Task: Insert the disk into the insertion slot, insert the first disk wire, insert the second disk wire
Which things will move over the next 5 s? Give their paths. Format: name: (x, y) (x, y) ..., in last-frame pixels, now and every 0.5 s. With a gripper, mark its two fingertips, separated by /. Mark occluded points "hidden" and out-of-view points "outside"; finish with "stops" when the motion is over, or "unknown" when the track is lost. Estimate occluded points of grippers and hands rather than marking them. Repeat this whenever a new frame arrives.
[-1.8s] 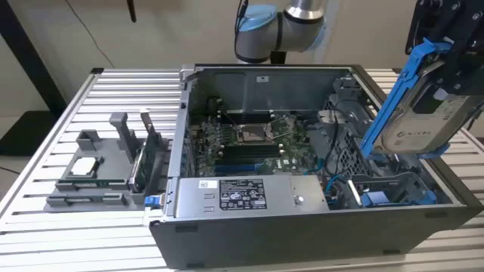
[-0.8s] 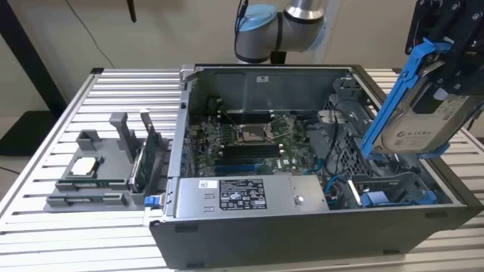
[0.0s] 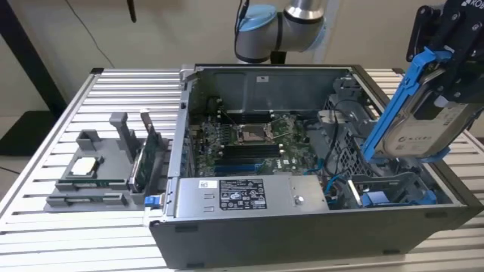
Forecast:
hard disk in blue caddy: (431, 111) (427, 118) (424, 122) (423, 122) (422, 124) (420, 125) (418, 128) (416, 130) (416, 131) (414, 134) (411, 139)
gripper: (410, 103)/(422, 115) (407, 111)/(418, 123) (404, 115)/(415, 127) (404, 116)/(415, 128) (403, 117)/(414, 129) (402, 118)/(413, 131) (401, 120)/(411, 132) (400, 123)/(410, 135) (399, 123)/(409, 135) (398, 125)/(408, 137) (396, 128)/(406, 140)

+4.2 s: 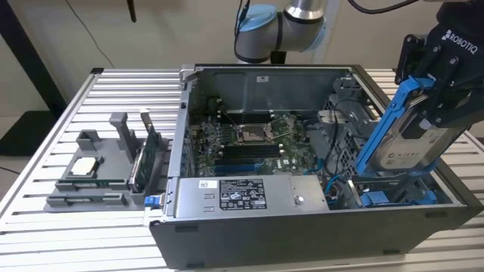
hard disk in blue caddy: (415, 131) (413, 136) (410, 141) (407, 146) (405, 150) (395, 167) (385, 184) (376, 201) stops
gripper: (399, 124)/(409, 136) (398, 126)/(408, 138) (396, 129)/(405, 141) (396, 136)/(405, 148) (394, 141)/(403, 154) (387, 152)/(396, 164) (385, 156)/(393, 168) (385, 151)/(396, 168) (389, 144)/(401, 161) (388, 144)/(399, 160) (385, 143)/(396, 159)

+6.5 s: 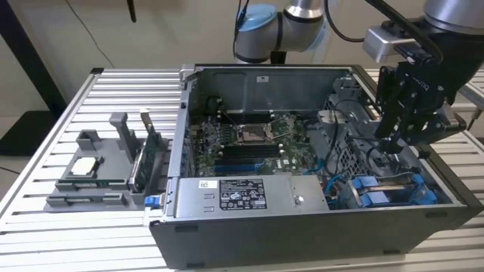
gripper: (382, 137)/(393, 151) (381, 138)/(392, 153) (383, 141)/(390, 151) (384, 144)/(388, 150) (384, 145)/(387, 149) (384, 145)/(387, 150) (384, 147)/(387, 152) (385, 149)/(388, 153) stops

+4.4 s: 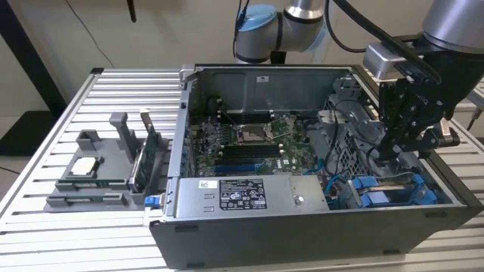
gripper: (385, 152)/(388, 157) (385, 152)/(388, 157) (385, 154)/(388, 158) (385, 155)/(388, 159) (385, 156)/(388, 160) (384, 157)/(387, 161) (385, 158)/(388, 162) (388, 160)/(391, 164) (391, 163)/(394, 168) (395, 166)/(398, 171) (397, 168)/(400, 173)

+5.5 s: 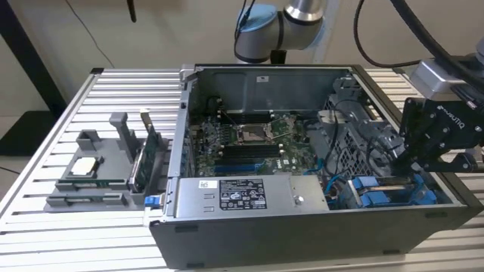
gripper: (396, 167)/(400, 172) (402, 171)/(405, 176) (402, 172)/(405, 176) (404, 172)/(407, 177) (405, 172)/(408, 177) (402, 172)/(406, 177) (402, 172)/(405, 177) (401, 172)/(404, 177) (399, 173)/(404, 181) (399, 172)/(404, 181) (404, 165)/(410, 174)

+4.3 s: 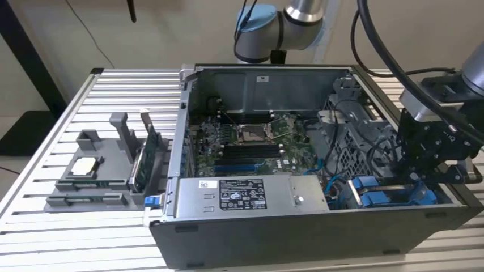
gripper: (399, 173)/(404, 181) (401, 169)/(407, 177) (408, 159)/(414, 168) (410, 157)/(416, 166) (410, 157)/(416, 166) (411, 156)/(417, 165) (416, 149)/(422, 158) (417, 148)/(423, 157) (419, 147)/(426, 156) (424, 146)/(431, 155) (429, 146)/(436, 155)

